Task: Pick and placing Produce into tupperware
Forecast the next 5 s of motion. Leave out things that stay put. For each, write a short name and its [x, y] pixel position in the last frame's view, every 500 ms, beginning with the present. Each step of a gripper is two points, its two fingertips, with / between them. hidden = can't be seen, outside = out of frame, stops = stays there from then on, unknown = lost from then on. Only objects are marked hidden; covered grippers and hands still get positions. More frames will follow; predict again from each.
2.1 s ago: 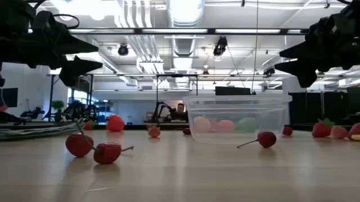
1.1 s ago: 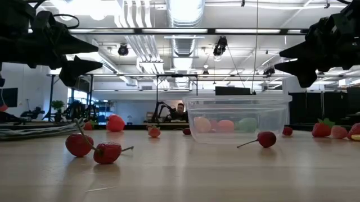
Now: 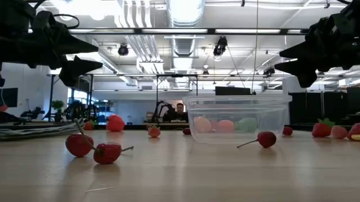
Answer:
robot's left gripper: [103, 72]/[100, 60] [103, 72]/[100, 60] [103, 72]/[100, 60] [104, 42]/[101, 23] [109, 31]/[106, 12] [81, 62]/[92, 63] [77, 87]/[91, 88] [80, 96]/[92, 96] [82, 95]/[91, 95] [83, 110]/[93, 111] [98, 81]/[109, 79]
robot's right gripper: [279, 56]/[275, 67] [274, 58]/[272, 60] [280, 11]/[274, 29] [256, 29]/[259, 44] [250, 14]/[256, 24] [257, 32]/[264, 40] [261, 45]/[270, 51] stops

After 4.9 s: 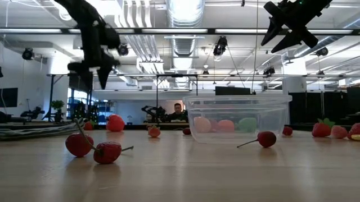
red strawberry with green leaves: [89, 126] [89, 126] [89, 126] [89, 126] [89, 126] [89, 126] [89, 126] [89, 126] [89, 126] [89, 125] [99, 114]
robot's left gripper: [93, 87]/[104, 86] [78, 102]/[91, 101] [79, 117]/[92, 118] [98, 124]/[109, 125] [94, 114]/[103, 116] [87, 108]/[97, 112] [86, 123]/[98, 126] [87, 124]/[96, 126] [89, 125]/[94, 126] [88, 125]/[93, 126] [97, 112]/[101, 113]

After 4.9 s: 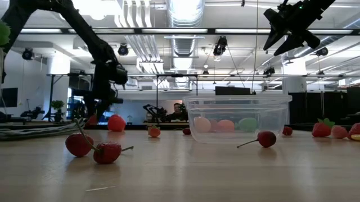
red strawberry with green leaves: [93, 120] [125, 93] [160, 79] [195, 69] [209, 82] [208, 105] [207, 125] [206, 129] stops
robot's left gripper: [93, 117]/[98, 118] [126, 92]/[131, 91] [165, 79]/[167, 76] [202, 61]/[204, 56] [215, 86]/[218, 81] [208, 88]/[216, 75] [183, 30]/[188, 12] [142, 32]/[144, 17] [117, 44]/[112, 24] [106, 51]/[100, 30] [107, 53]/[101, 33]
robot's right gripper: [264, 50]/[274, 55] [264, 50]/[274, 55] [262, 49]/[270, 55] [263, 48]/[270, 56] [272, 54]/[279, 61] [270, 53]/[277, 60] [270, 46]/[276, 56] [291, 76]/[298, 82] [287, 105]/[296, 107] [284, 126]/[294, 126] [283, 134]/[291, 133]

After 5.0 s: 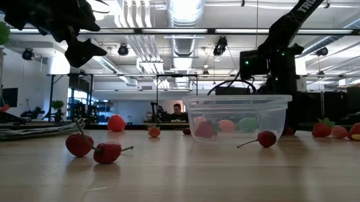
dark red raspberry: [289, 131] [272, 102] [255, 74] [256, 96] [257, 117] [257, 130] stops
robot's left gripper: [107, 53]/[101, 33] [107, 57]/[102, 37] [107, 57]/[102, 37] [106, 53]/[99, 33] [106, 53]/[99, 32] [106, 53]/[99, 32] [107, 54]/[100, 34] [124, 41]/[120, 17] [140, 26]/outside [139, 26]/[133, 0] [122, 55]/[129, 43]
robot's right gripper: [283, 134]/[291, 133] [283, 128]/[287, 128] [250, 72]/[252, 76] [238, 79]/[244, 88] [273, 66]/[278, 70] [347, 80]/[355, 83] outside outside outside outside/[345, 96] [349, 88]/[339, 86]

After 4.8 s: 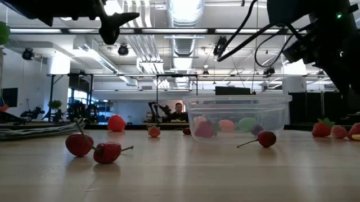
small dark berry: hidden hidden hidden hidden hidden hidden hidden hidden hidden [129, 102] [161, 59]
robot's left gripper: [140, 18]/outside [98, 76]/[112, 72] [102, 105]/[116, 103] [102, 118]/[115, 117] [104, 122]/[114, 122] [102, 123]/[112, 122] [102, 131]/[113, 130] [105, 128]/[114, 127] [105, 129]/[110, 128] [122, 113]/[125, 112] [166, 59]/[167, 56]
robot's right gripper: [358, 92]/[344, 91] [337, 86]/[331, 85] [329, 87]/[326, 85] [326, 87]/[322, 86] [321, 88]/[319, 86] [315, 88]/[314, 86] [316, 88]/[315, 86] [315, 88]/[314, 86] [314, 88]/[314, 87] [313, 88]/[313, 87] [288, 78]/[297, 79]

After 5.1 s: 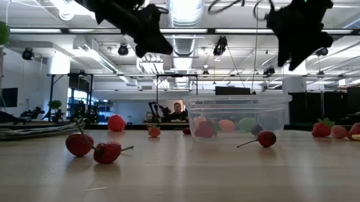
small dark berry: [168, 50] [196, 58] [220, 103] [237, 130] stops
robot's left gripper: [173, 54]/[174, 51] [201, 63]/[202, 59] [215, 80]/[221, 69] [171, 72]/[177, 61] [143, 77]/[145, 70] [132, 83]/[133, 76] [135, 81]/[136, 74] [137, 81]/[139, 73] [134, 81]/[139, 80] [133, 81]/[138, 83] [137, 79]/[142, 80]
robot's right gripper: [279, 65]/[289, 69] [287, 32]/[295, 42] [289, 39]/[295, 48] [323, 55]/[326, 61] outside outside outside outside outside outside outside

